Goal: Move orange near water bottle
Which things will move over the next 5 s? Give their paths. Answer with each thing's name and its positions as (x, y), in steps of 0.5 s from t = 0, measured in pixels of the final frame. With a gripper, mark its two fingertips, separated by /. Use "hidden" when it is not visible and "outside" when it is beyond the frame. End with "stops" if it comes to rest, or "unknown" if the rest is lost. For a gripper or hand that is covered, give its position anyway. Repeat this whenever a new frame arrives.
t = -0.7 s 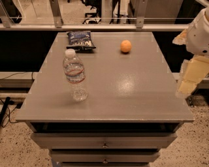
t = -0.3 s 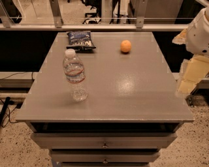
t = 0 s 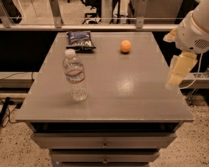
orange: (126, 46) (126, 46) (126, 46) (126, 46) (126, 46) (126, 46) (126, 46) (126, 46) (125, 47) (127, 45) (130, 46)
robot gripper: (169, 87)/(164, 39) (153, 76)/(153, 37) (141, 67)/(146, 34) (132, 59)/(140, 32) (122, 51)/(135, 30) (121, 52)/(134, 31) (120, 52)/(133, 33) (118, 52)/(130, 36) (117, 52)/(123, 43) (119, 48)/(124, 41) (123, 50)/(125, 42)

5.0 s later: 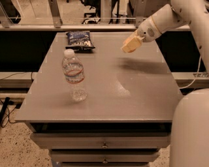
orange: (130, 46) (131, 56) (126, 64) (118, 71) (110, 78) (107, 79) (104, 81) (102, 84) (102, 87) (102, 89) (102, 89)
robot gripper: (123, 50)/(125, 42) (126, 63)/(124, 55) (121, 72)/(118, 64) (113, 80)/(109, 70) (105, 87)/(101, 77) (102, 89)/(98, 78) (99, 91)/(94, 79) (99, 95)/(93, 78) (105, 100)/(93, 72) (111, 103)/(96, 66) (116, 98)/(102, 63)

